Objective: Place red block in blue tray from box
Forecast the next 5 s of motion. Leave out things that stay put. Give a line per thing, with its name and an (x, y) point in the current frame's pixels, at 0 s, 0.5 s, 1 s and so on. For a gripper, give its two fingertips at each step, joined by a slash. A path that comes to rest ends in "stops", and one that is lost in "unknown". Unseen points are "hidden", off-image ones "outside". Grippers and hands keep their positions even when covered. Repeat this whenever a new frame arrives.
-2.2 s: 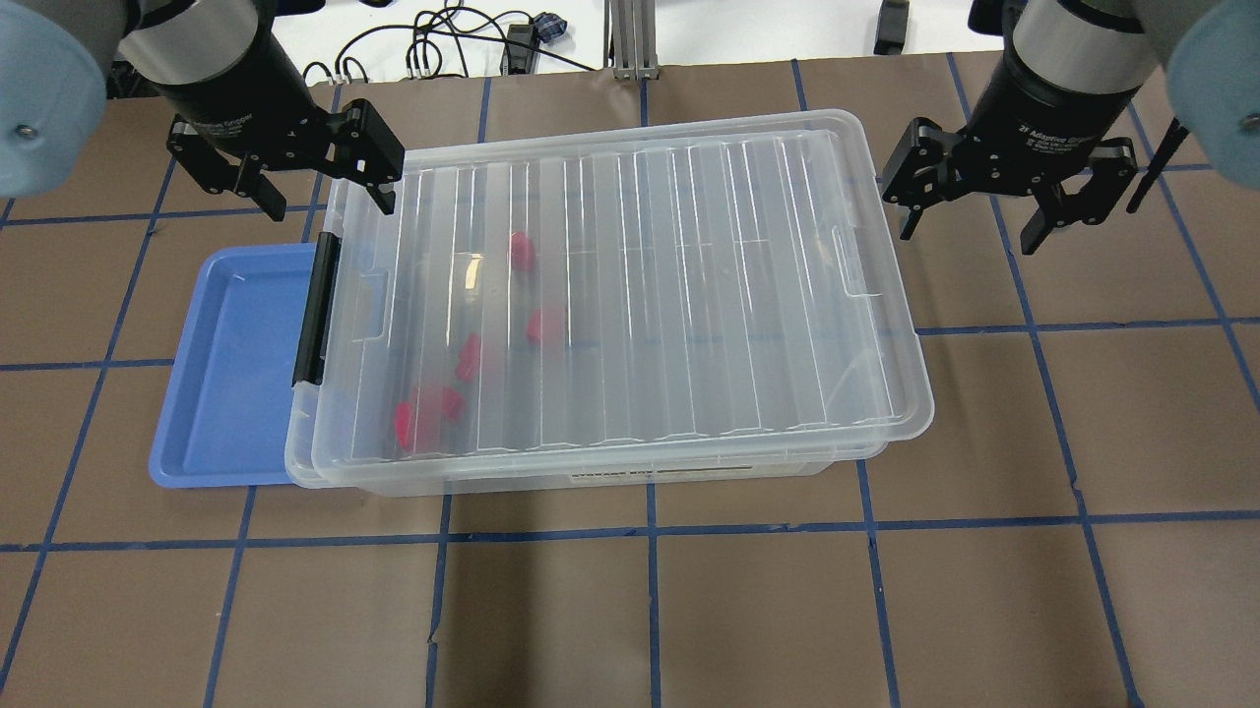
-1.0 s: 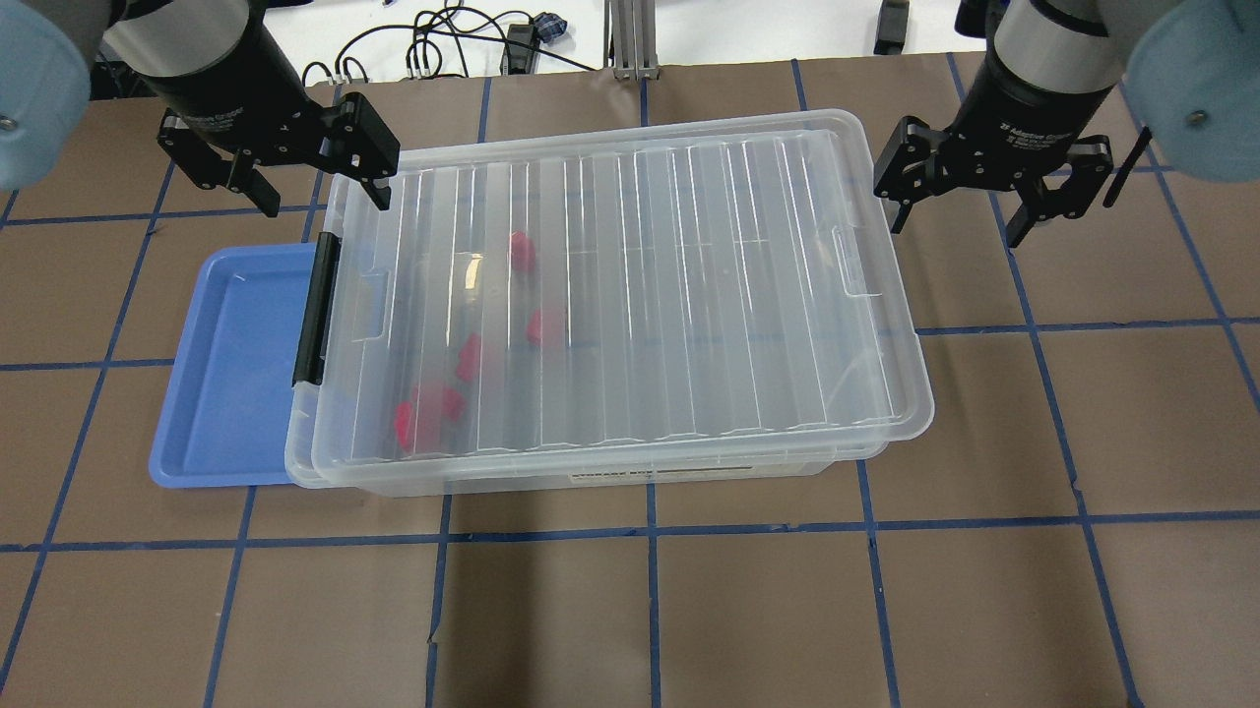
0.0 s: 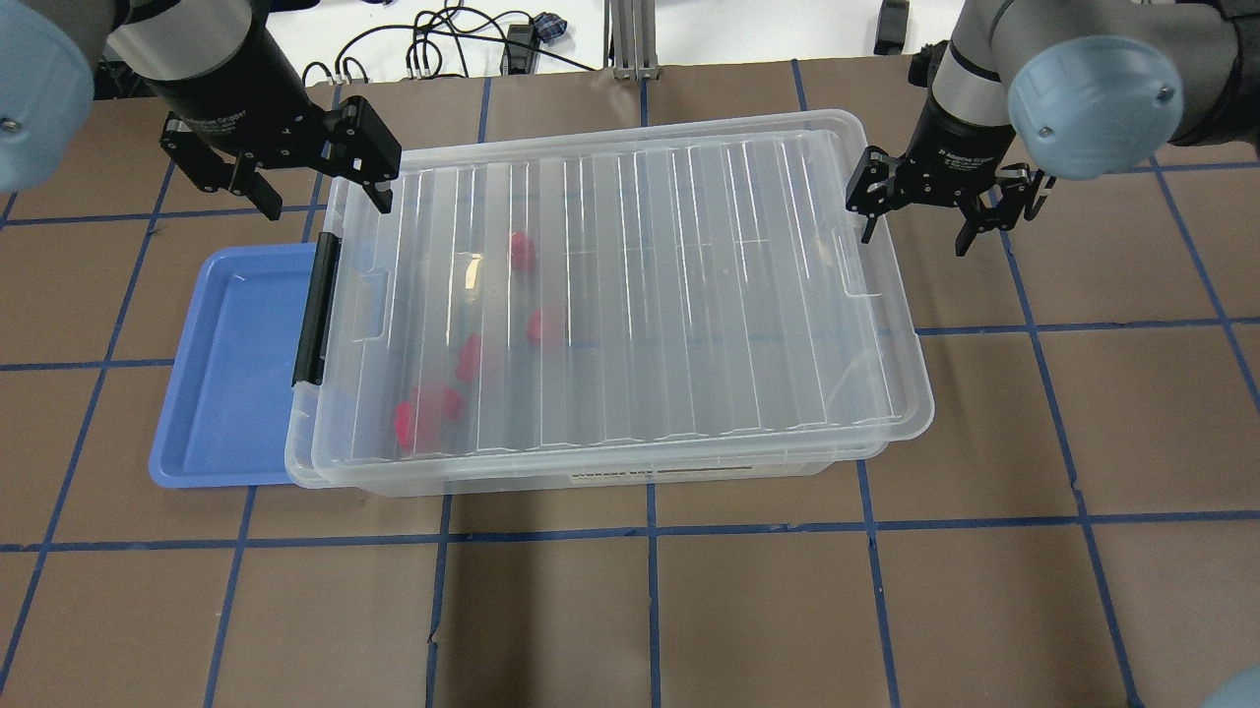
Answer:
clear plastic box lid: (608, 285) (608, 285) (639, 284) (665, 283) (713, 281) (757, 279) (785, 276) (802, 275) (808, 274) stops
robot's left gripper: (283, 211)/(384, 204) (283, 212)/(384, 204) (281, 209)/(383, 201) (283, 215)/(385, 208) (288, 218)/(390, 211) (302, 222)/(402, 216) (331, 230)/(428, 226) (342, 243)/(432, 242) (374, 269)/(454, 266) (399, 313)/(473, 309) (418, 341)/(488, 336)
robot's right gripper: (869, 237)/(955, 249) (867, 245)/(950, 258) (890, 236)/(974, 250) (916, 224)/(1000, 239) (964, 218)/(1049, 230) (1007, 218)/(1093, 225) (1032, 214)/(1119, 218) (1052, 214)/(1139, 214) (1059, 212)/(1147, 210) stops

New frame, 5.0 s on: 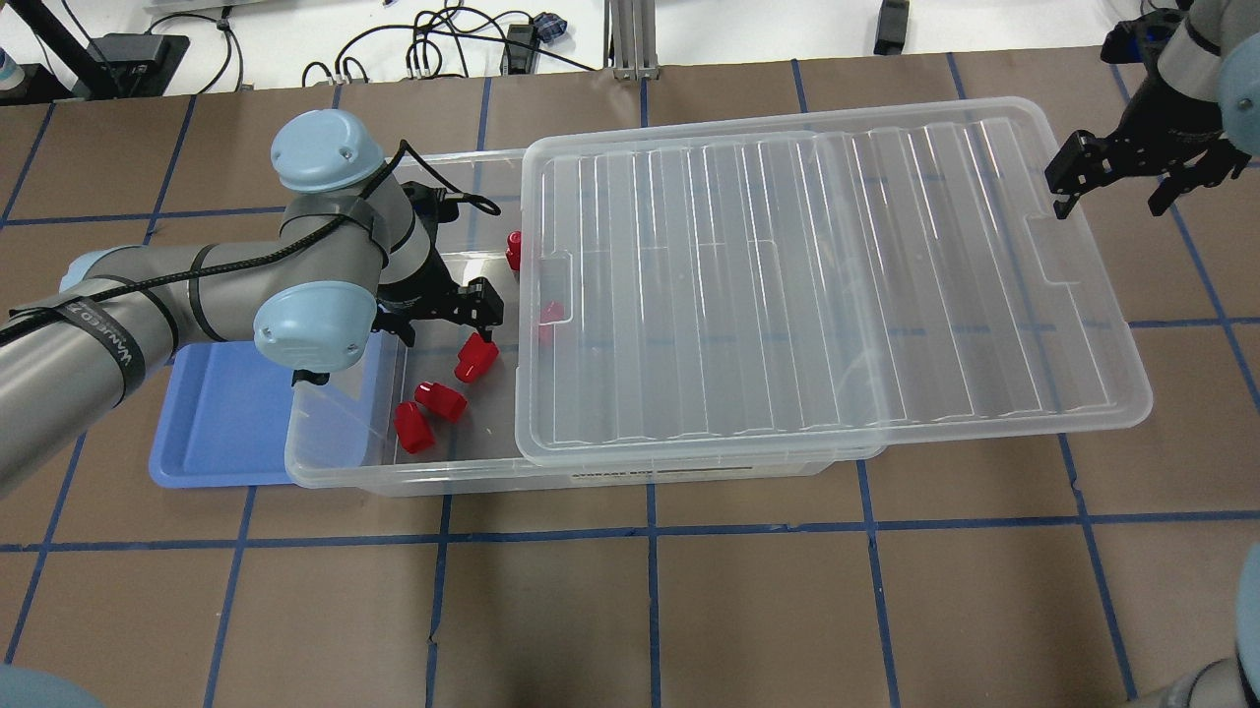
red block: (475, 358) (475, 358) (474, 358) (473, 360) (463, 353) (439, 328) (414, 297) (350, 255) (292, 266) (280, 309) (270, 351)
robot's left gripper: (416, 340)/(486, 335) (432, 350)/(499, 344) (438, 347)/(503, 342) (447, 352)/(498, 348) (460, 348)/(485, 347) (432, 324)/(457, 321) (417, 304)/(445, 299) (346, 247)/(377, 242) (245, 254)/(275, 251) (237, 313)/(263, 311) (266, 345)/(291, 343)
robot's right gripper: (1063, 211)/(1151, 209) (1075, 211)/(1164, 210) (1078, 206)/(1168, 206) (1093, 193)/(1189, 191) (1120, 181)/(1226, 178) (1116, 192)/(1222, 189) (1116, 198)/(1222, 195) (1120, 202)/(1224, 200) (1127, 203)/(1232, 201) (1166, 217)/outside (1161, 212)/(1258, 210)

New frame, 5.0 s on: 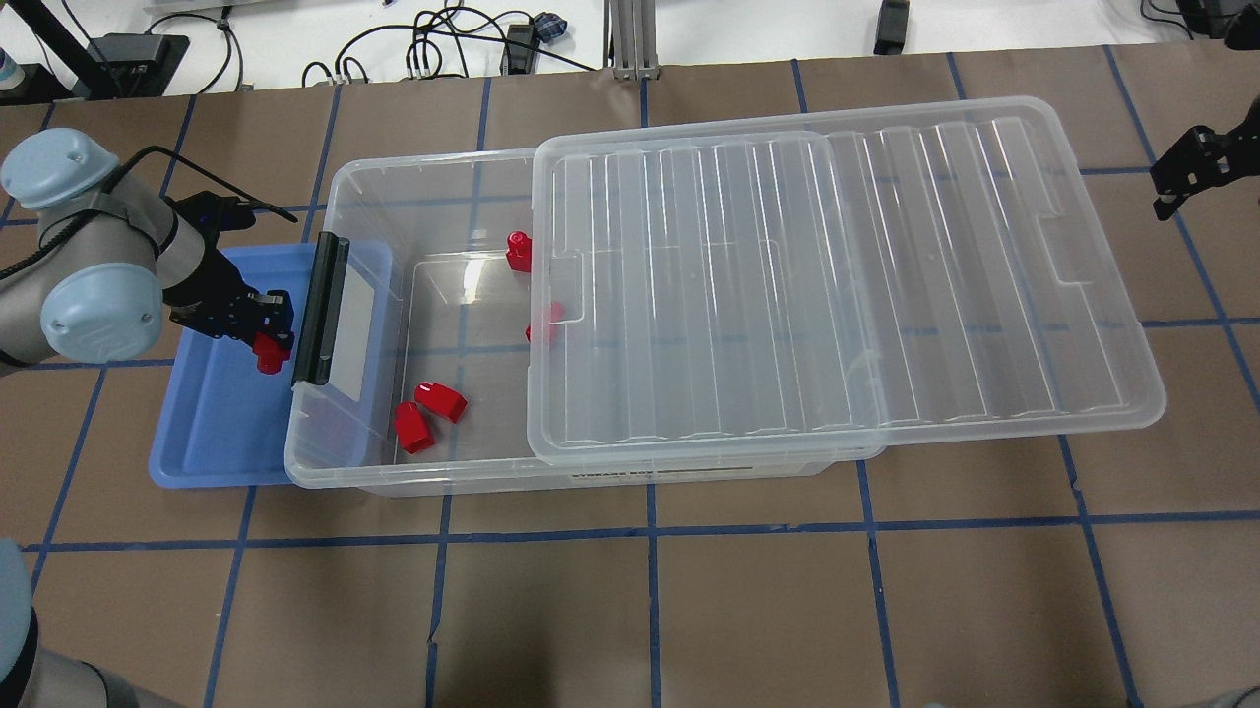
clear plastic box lid: (831, 273) (831, 273) (831, 273) (807, 275) (756, 278) (711, 281) (670, 283) (632, 285) (621, 287) stops
red block: (268, 350) (295, 358) stops
robot's left gripper: (265, 344)/(290, 343) (221, 326)/(288, 322) (185, 262)/(266, 256) (263, 193)/(362, 194) (274, 197)/(378, 202) (283, 221)/(384, 226) (278, 226)/(380, 229) (269, 229)/(373, 234) (260, 230)/(366, 234) (250, 231)/(355, 235) (250, 230)/(356, 233)
robot's right gripper: (1163, 211)/outside (1139, 224)/(1230, 222) (1106, 224)/(1193, 220) (1083, 222)/(1170, 217) (1025, 214)/(1111, 211) (968, 213)/(1053, 212) (929, 216)/(1014, 216) (910, 218)/(994, 219) (901, 220)/(984, 221) (899, 210)/(983, 211) (926, 179)/(1019, 180)

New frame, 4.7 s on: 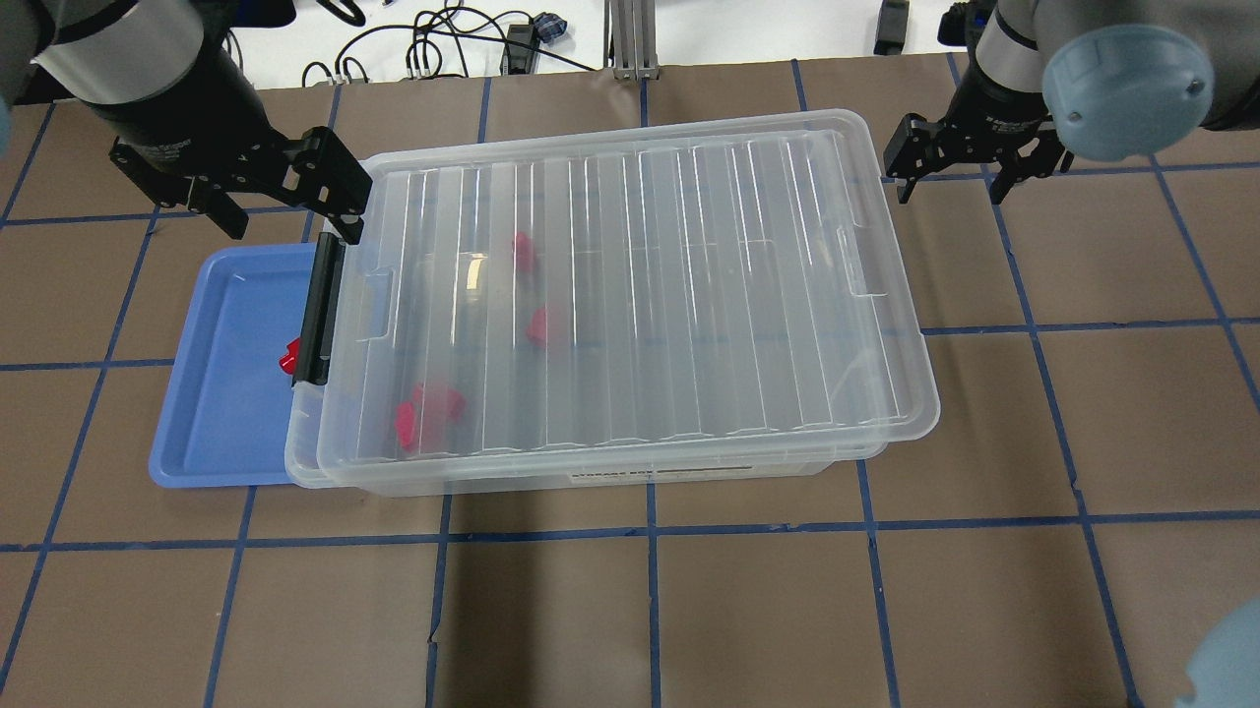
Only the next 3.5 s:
robot's right gripper: (905, 197)/(991, 198) (941, 179)/(1042, 181) (898, 206)/(1007, 210) (889, 207)/(999, 212) (898, 206)/(1010, 211) (902, 206)/(1015, 210) stops

